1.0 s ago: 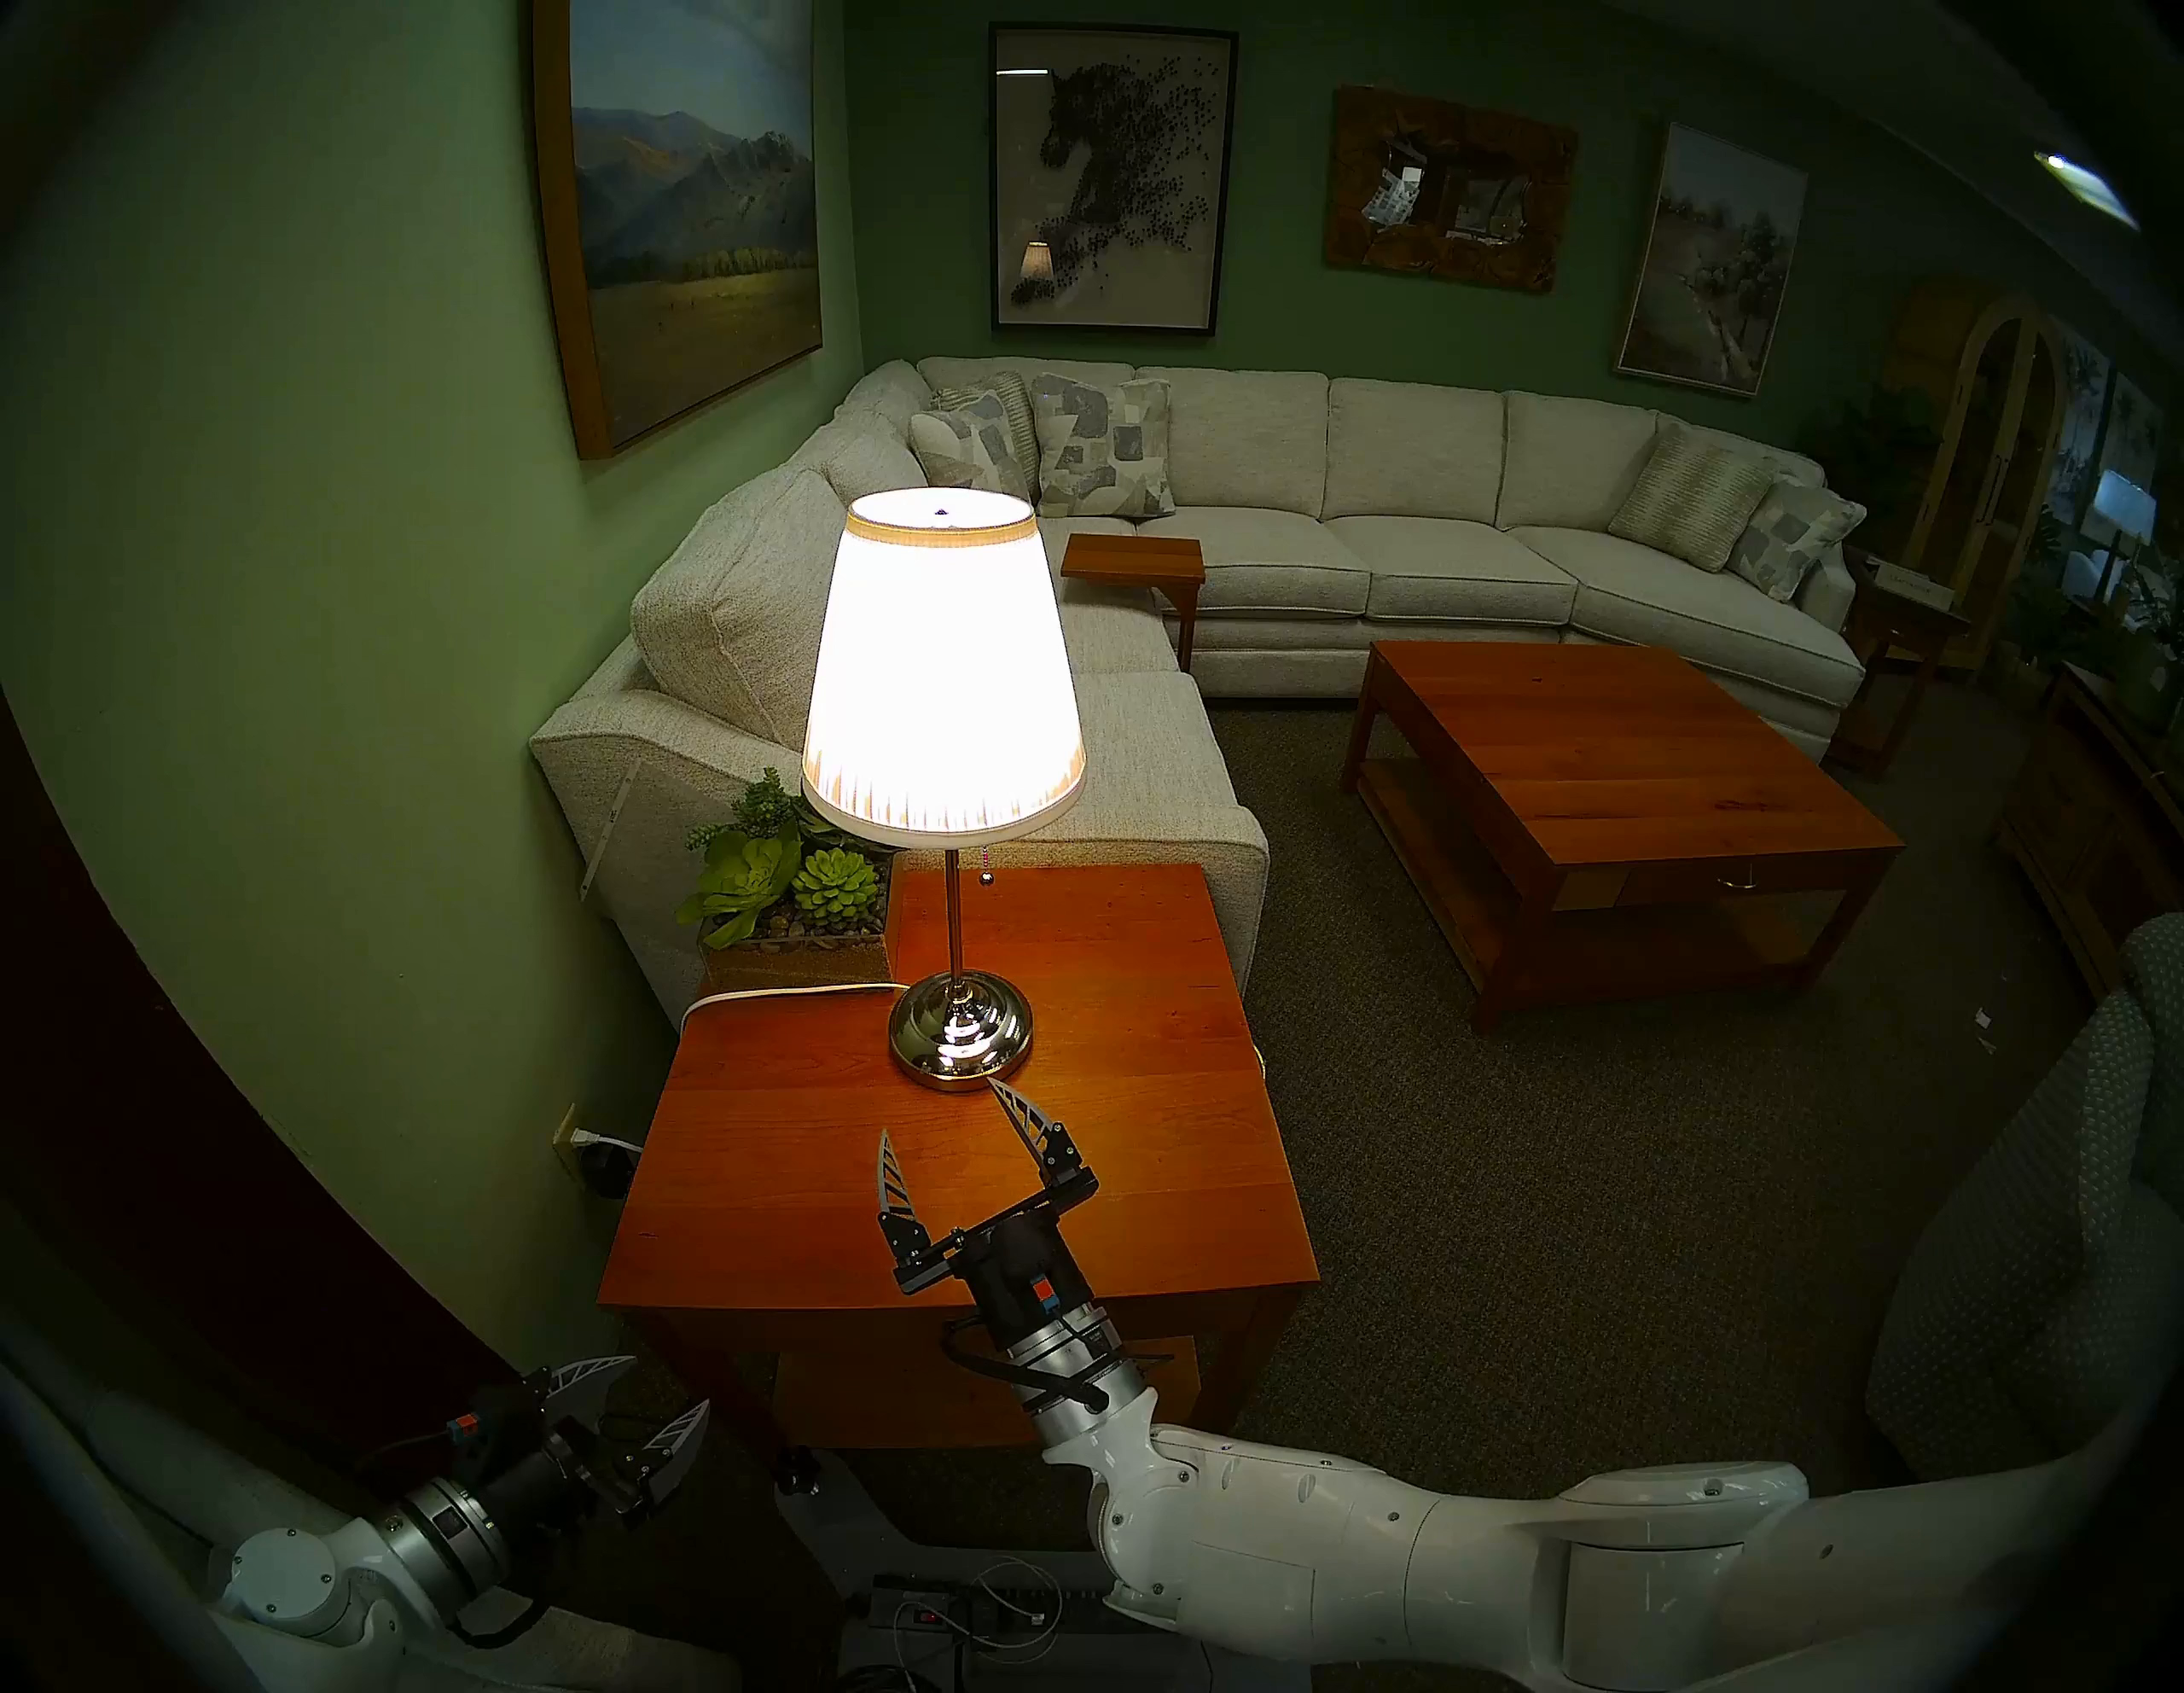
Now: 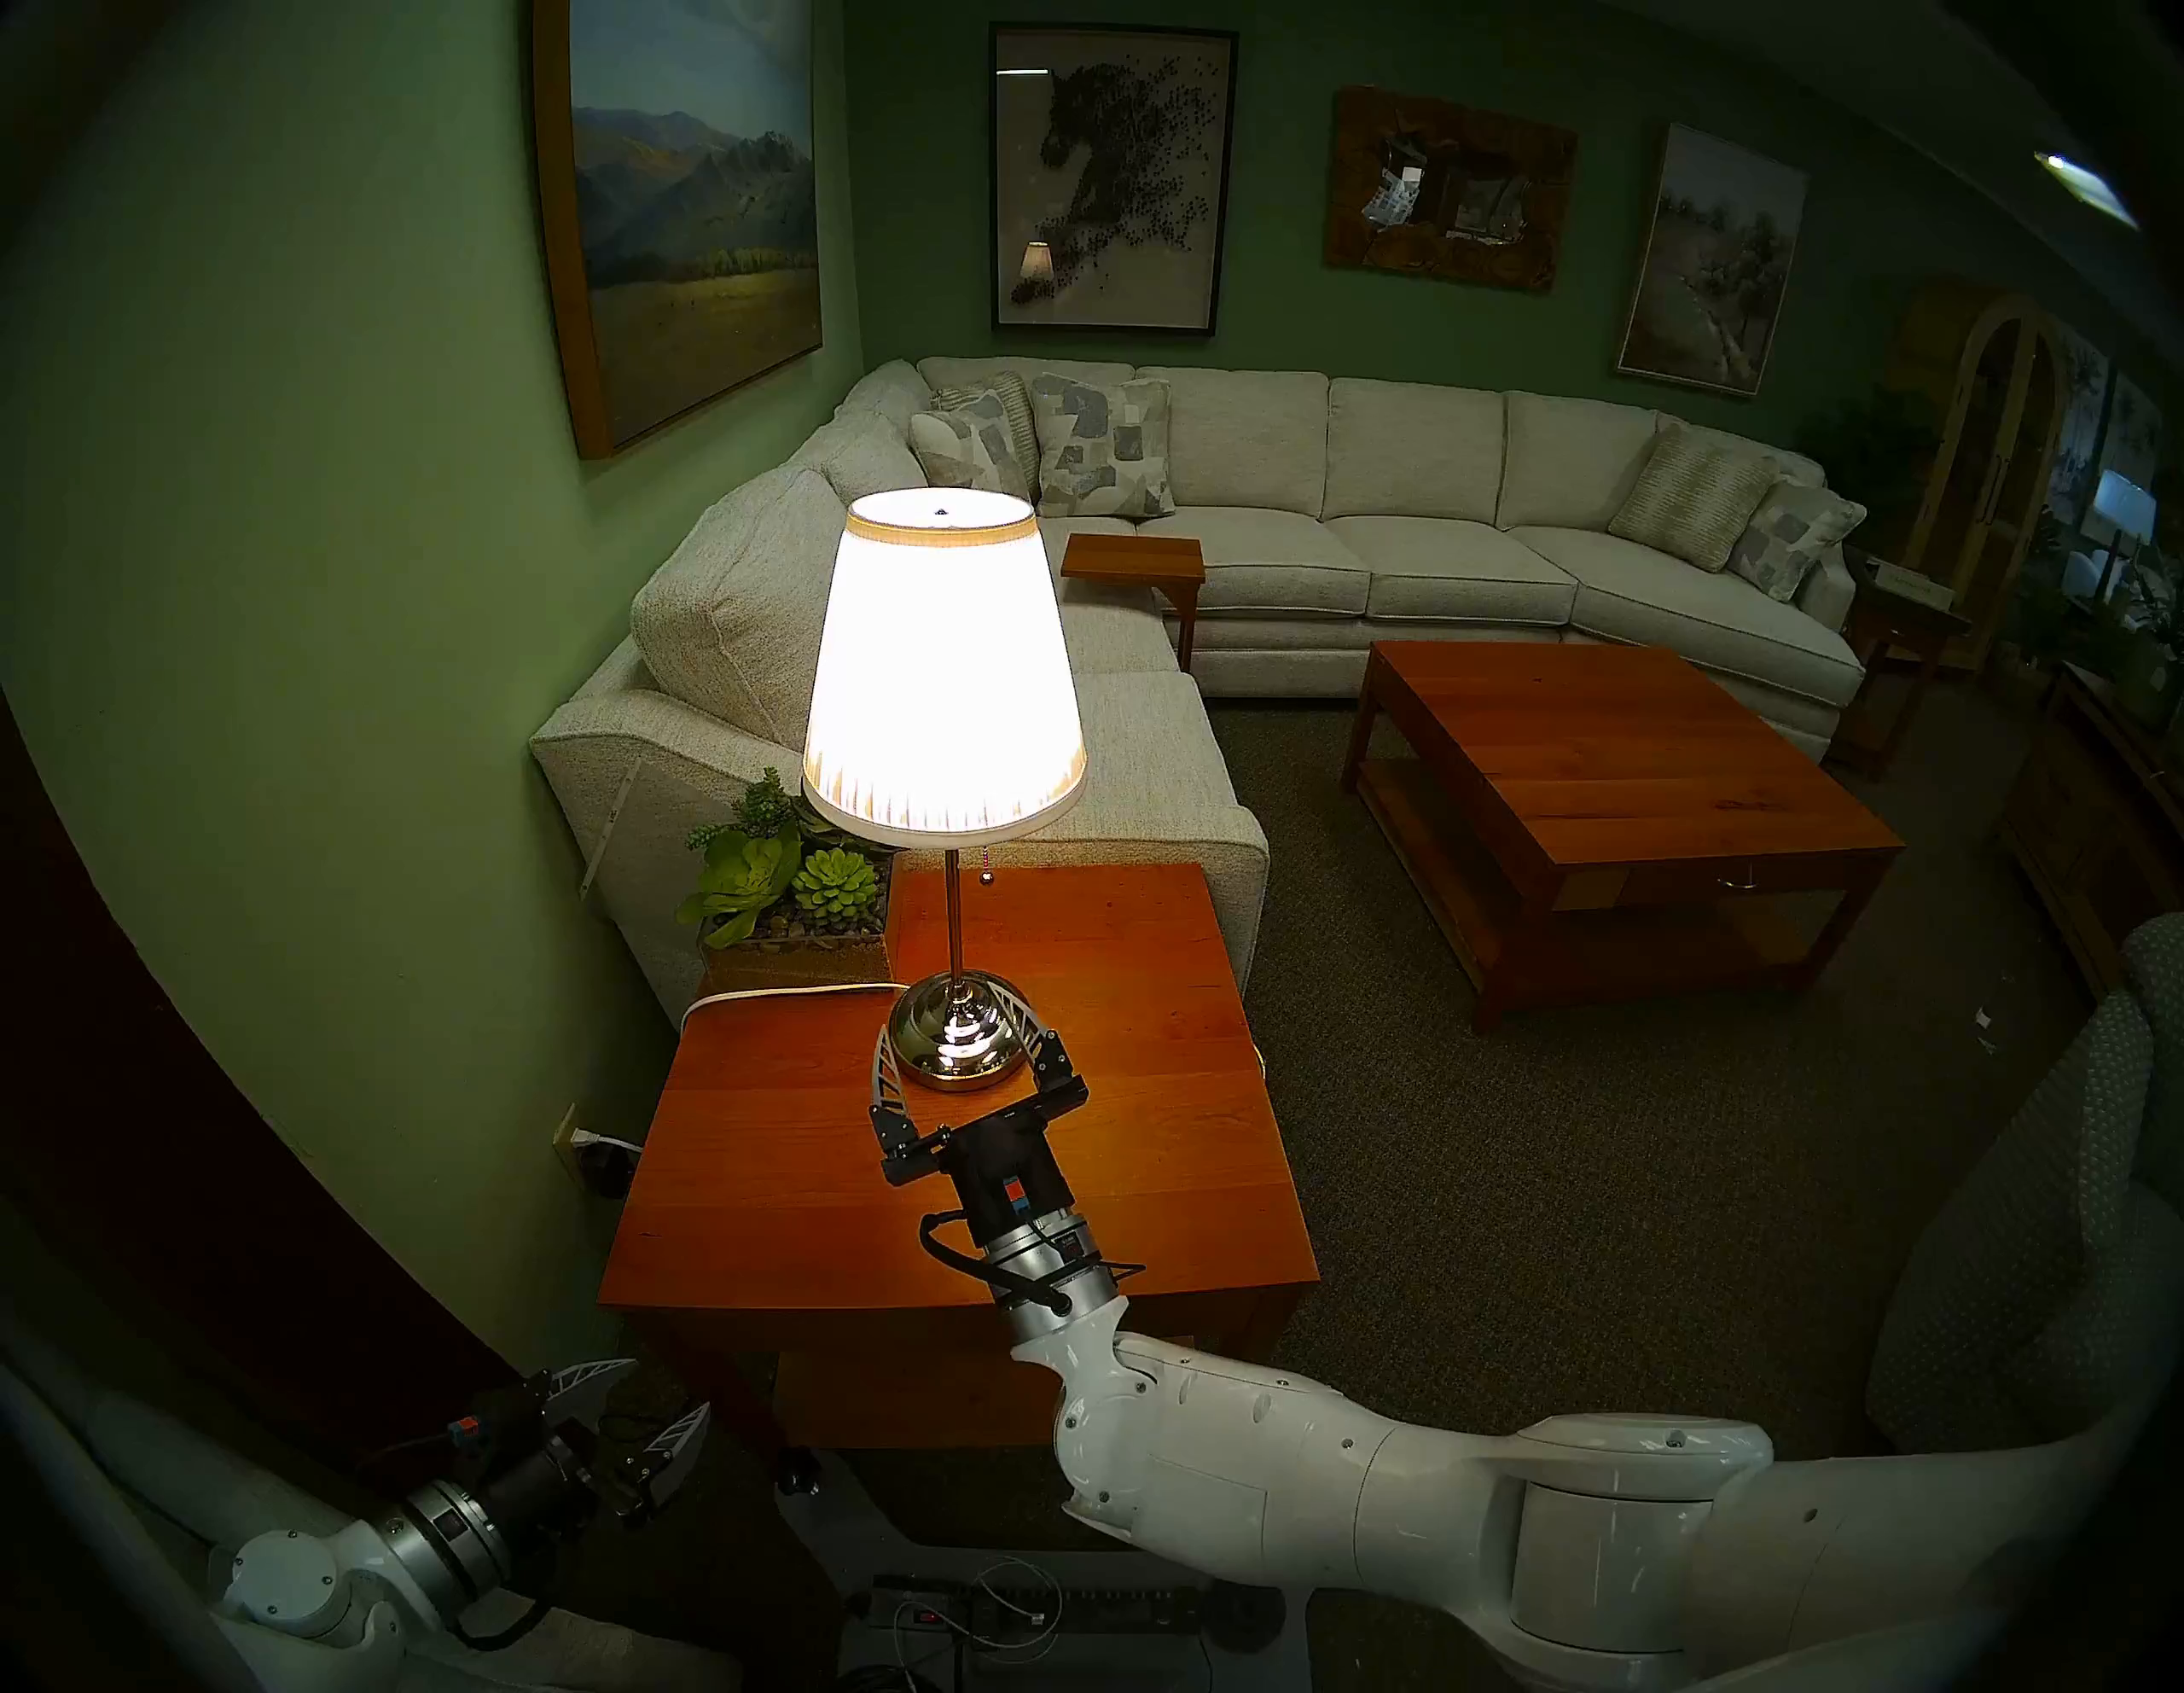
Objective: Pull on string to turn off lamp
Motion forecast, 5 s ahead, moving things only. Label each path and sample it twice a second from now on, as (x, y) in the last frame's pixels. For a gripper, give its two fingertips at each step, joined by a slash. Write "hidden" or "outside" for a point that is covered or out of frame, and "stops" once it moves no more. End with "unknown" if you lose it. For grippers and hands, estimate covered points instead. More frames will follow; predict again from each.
robot's right gripper: (1006, 1039)/(905, 1082) (1037, 996)/(941, 1035) (1065, 933)/(972, 966) (1073, 886)/(982, 917) (1071, 872)/(982, 904) (1060, 860)/(973, 892) (1061, 853)/(976, 885) (1019, 870)/(1017, 871) (1010, 895)/(1008, 896) (1008, 901)/(1006, 902) (995, 886)/(992, 886)

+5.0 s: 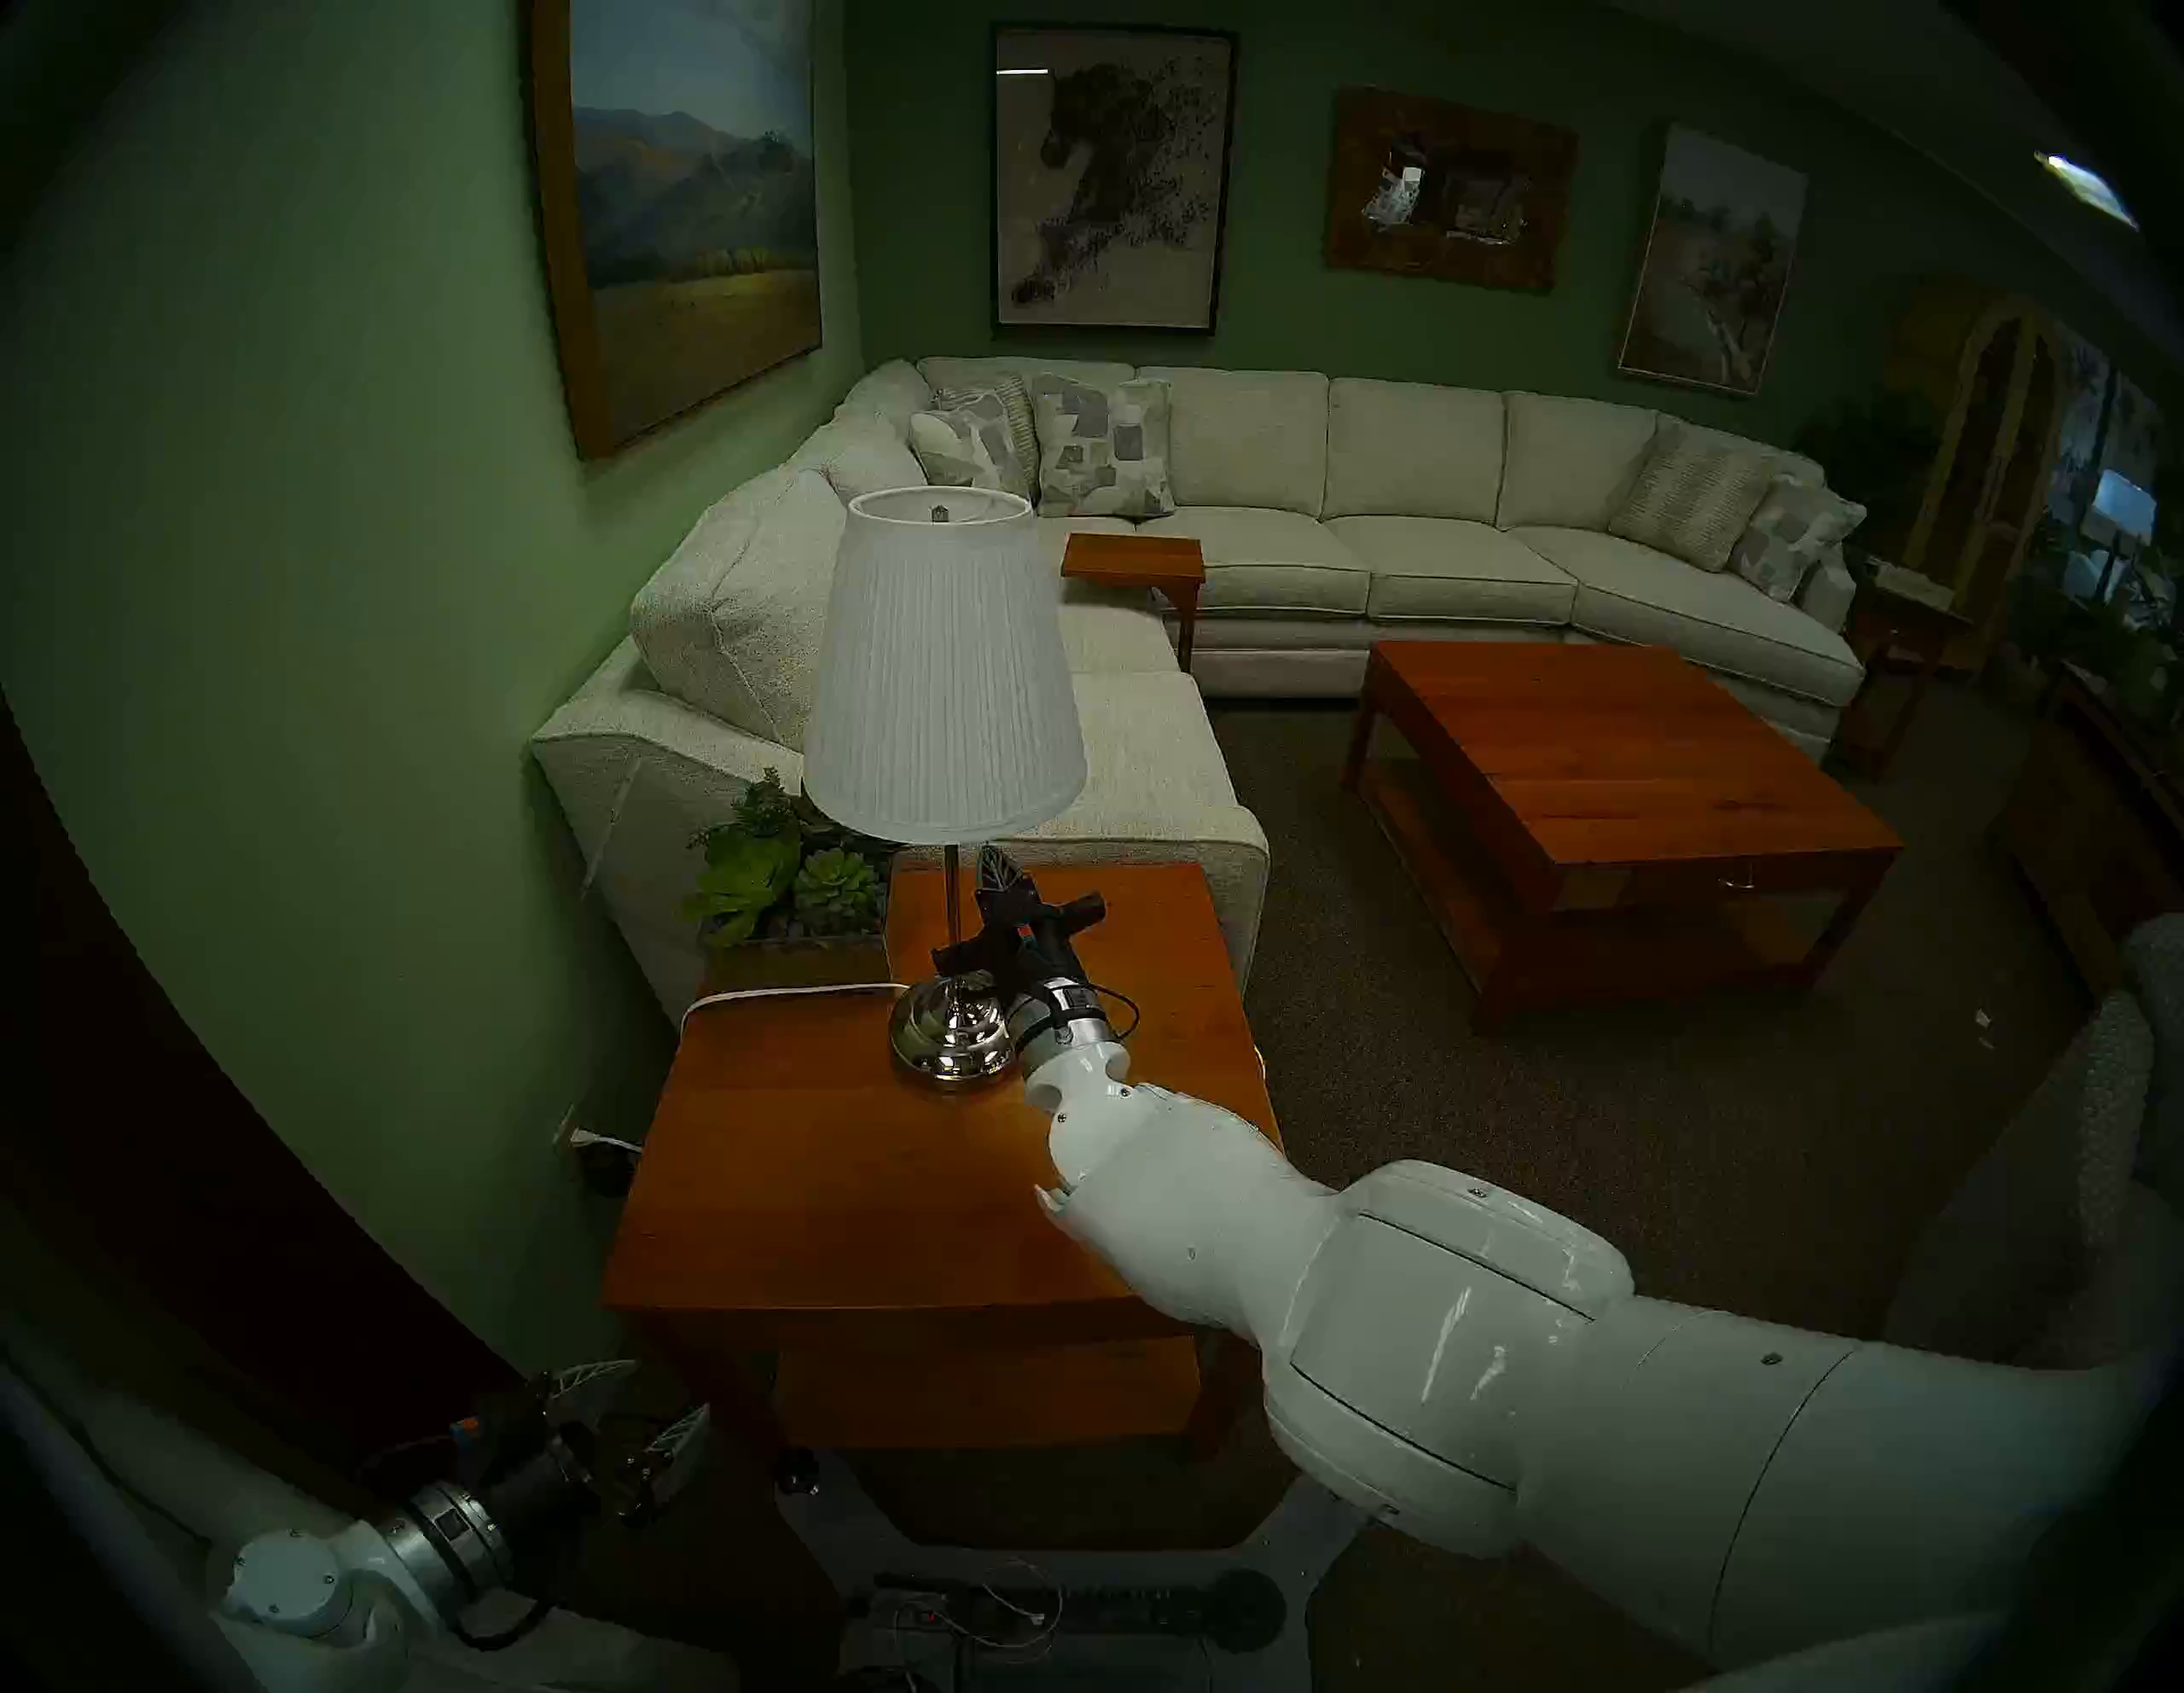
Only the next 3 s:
robot's right gripper: (995, 886)/(992, 886) (993, 876)/(991, 877) (1009, 899)/(984, 907) (1017, 952)/(978, 963) (988, 1022)/(891, 1060) (1023, 1029)/(921, 1065) (1071, 1090)/(972, 1124)

